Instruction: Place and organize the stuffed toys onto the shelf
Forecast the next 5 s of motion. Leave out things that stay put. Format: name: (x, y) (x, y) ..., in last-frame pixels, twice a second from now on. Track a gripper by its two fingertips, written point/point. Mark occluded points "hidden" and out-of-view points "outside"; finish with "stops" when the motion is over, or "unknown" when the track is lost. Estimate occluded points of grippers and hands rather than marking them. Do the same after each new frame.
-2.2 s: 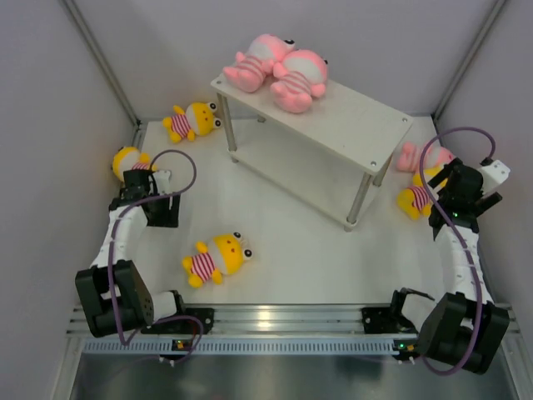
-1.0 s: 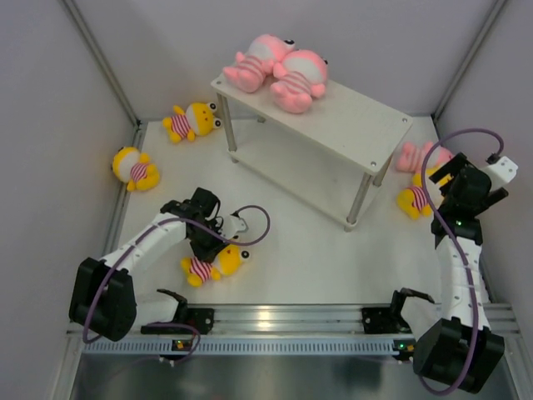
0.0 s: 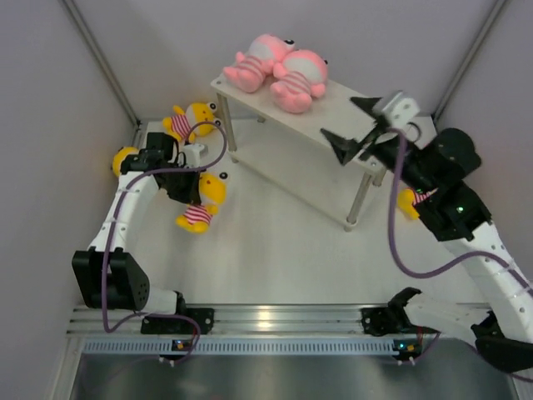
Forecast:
yellow striped plush toy: (204, 201) (203, 201) (200, 200) (217, 181) (249, 148) (257, 142) (261, 140) stops
robot's left gripper: (199, 202)/(199, 202) (198, 205)/(198, 205) (197, 203)/(197, 203) (177, 199)/(197, 201) (152, 189)/(176, 191) (153, 194)/(177, 195) (154, 195)/(177, 196) (157, 195)/(180, 197) (160, 199)/(183, 200) stops
robot's right gripper: (321, 127)/(348, 98) (212, 246)/(208, 216) (196, 230)/(197, 215) (211, 204)/(212, 203) (240, 161)/(240, 160) (256, 157)/(256, 156) (256, 156)/(258, 151) (240, 175)/(250, 147) (279, 91)/(313, 54) (446, 91)/(470, 99) (402, 152)/(419, 155)

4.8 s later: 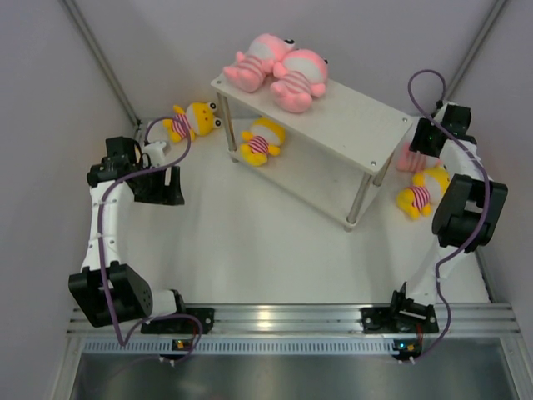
pink striped plush toy: (427, 158) (427, 158) (433, 153) (458, 105) (397, 61) (359, 80) (382, 83) (354, 100) (348, 105) stops
robot's left gripper: (161, 200)/(183, 202) (163, 199)/(185, 201) (164, 199)/(185, 201) (162, 204)/(184, 206) (154, 217)/(176, 220) stops
robot's right gripper: (409, 148)/(425, 152) (395, 163)/(415, 163) (408, 166)/(409, 166) (436, 118)/(437, 118) (394, 73)/(395, 72) (360, 114)/(361, 113) (375, 109)/(376, 108) (352, 134)/(352, 133) (358, 137)/(370, 124) (320, 83)/(340, 66) (272, 91)/(282, 81)

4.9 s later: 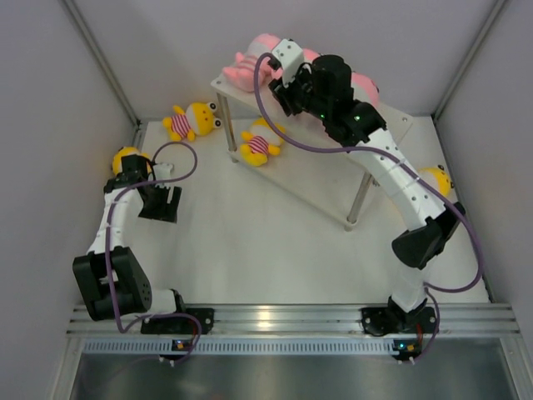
yellow striped plush toy: (423, 188) (423, 188) (423, 188) (423, 188) (423, 188) (423, 188) (425, 187) (448, 167) (478, 61) (271, 106) (238, 107)
robot's left gripper: (153, 217)/(176, 221) (153, 217)/(176, 221) (153, 217)/(176, 221) (155, 217)/(178, 221) (155, 217)/(178, 221) (155, 217)/(178, 220) (168, 215)/(188, 220) (200, 210)/(215, 224) (202, 184)/(218, 198) (188, 163)/(210, 185) (193, 151)/(216, 179)
robot's right gripper: (273, 95)/(283, 84) (268, 85)/(277, 78) (281, 77)/(315, 51) (499, 94)/outside (433, 182)/(451, 200) (436, 171)/(455, 188) (435, 180)/(442, 186) (470, 152)/(471, 152) (511, 45)/(513, 45) (279, 84)/(281, 84) (245, 86)/(247, 86)

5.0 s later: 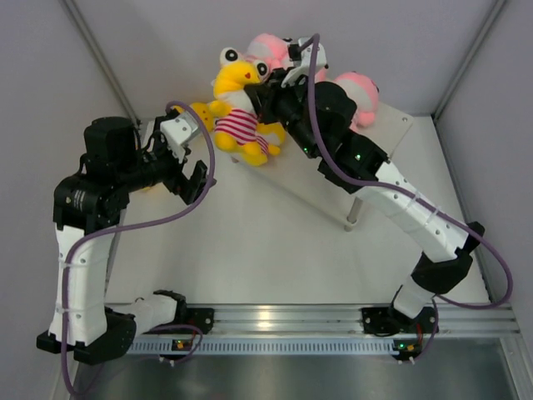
yellow striped plush toy: (239, 106) (218, 125) (215, 133) (221, 161) (248, 184) (274, 190) (293, 177) (298, 169) (296, 163) stops
robot's left gripper: (191, 152)/(215, 180) (199, 150)/(220, 176) (209, 170)/(212, 173) (213, 195)/(213, 195) (225, 219)/(225, 219) (254, 205)/(254, 205) (273, 198)/(273, 198) (280, 185)/(280, 187) (272, 171)/(276, 182) (272, 167)/(277, 177) (254, 165)/(262, 180)
robot's right gripper: (247, 87)/(248, 86) (222, 109)/(223, 109) (216, 117)/(217, 117) (215, 148)/(231, 141) (270, 135)/(293, 118) (294, 127)/(320, 108) (306, 130)/(331, 113) (305, 134)/(330, 117) (303, 140)/(328, 122) (303, 140)/(328, 123) (302, 145)/(327, 127)

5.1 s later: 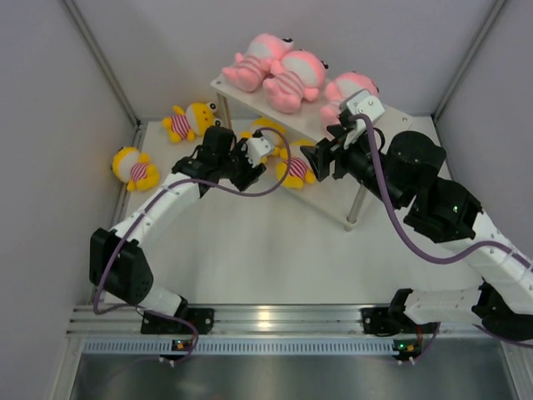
yellow striped plush toy: (192, 121) (192, 121) (192, 121) (192, 121) (192, 120) (194, 134) (201, 169) (235, 205) (283, 208) (284, 196) (280, 190)
robot's left gripper: (248, 165)/(257, 179) (176, 152)/(190, 159) (170, 136)/(185, 139) (168, 137)/(185, 138) (174, 136)/(182, 137) (182, 150)/(182, 150) (187, 188)/(188, 188) (211, 220)/(211, 221) (263, 222)/(263, 222) (263, 215)/(263, 215) (261, 215)/(262, 215)
robot's right gripper: (302, 145)/(327, 127) (313, 153)/(337, 134) (303, 166)/(324, 143) (294, 168)/(313, 142) (290, 168)/(309, 142) (290, 167)/(310, 142) (302, 163)/(324, 140) (311, 162)/(334, 142) (316, 158)/(338, 142) (281, 225)/(289, 200) (283, 220)/(291, 192)

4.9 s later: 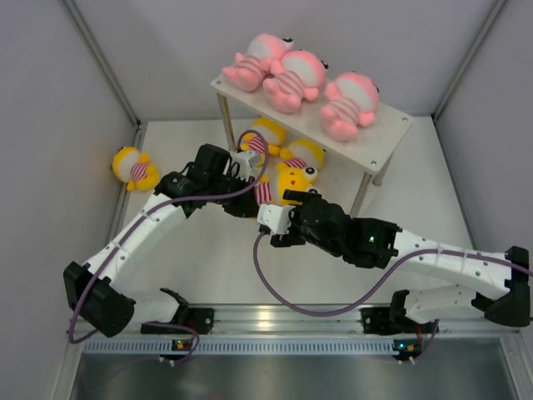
yellow striped plush toy: (300, 163) (300, 163) (300, 163) (300, 163) (300, 163) (299, 162) (294, 157) (290, 154) stops
yellow striped plush toy: (281, 189) (278, 194) (279, 197) (289, 204) (311, 207) (316, 192) (315, 178) (311, 172) (308, 170) (318, 174) (324, 183)
robot's left gripper: (261, 214)/(261, 214) (266, 223)/(266, 223) (264, 223)/(265, 224) (253, 215)/(262, 224) (229, 203)/(243, 215) stops
robot's right gripper: (284, 221)/(291, 194) (282, 213)/(286, 188) (283, 202)/(284, 201) (298, 205)/(298, 204) (323, 203)/(323, 201) (330, 188)/(330, 187) (326, 176)/(326, 175) (321, 171)/(321, 170) (317, 168)/(317, 166) (328, 173)/(329, 170) (339, 194)/(342, 174)

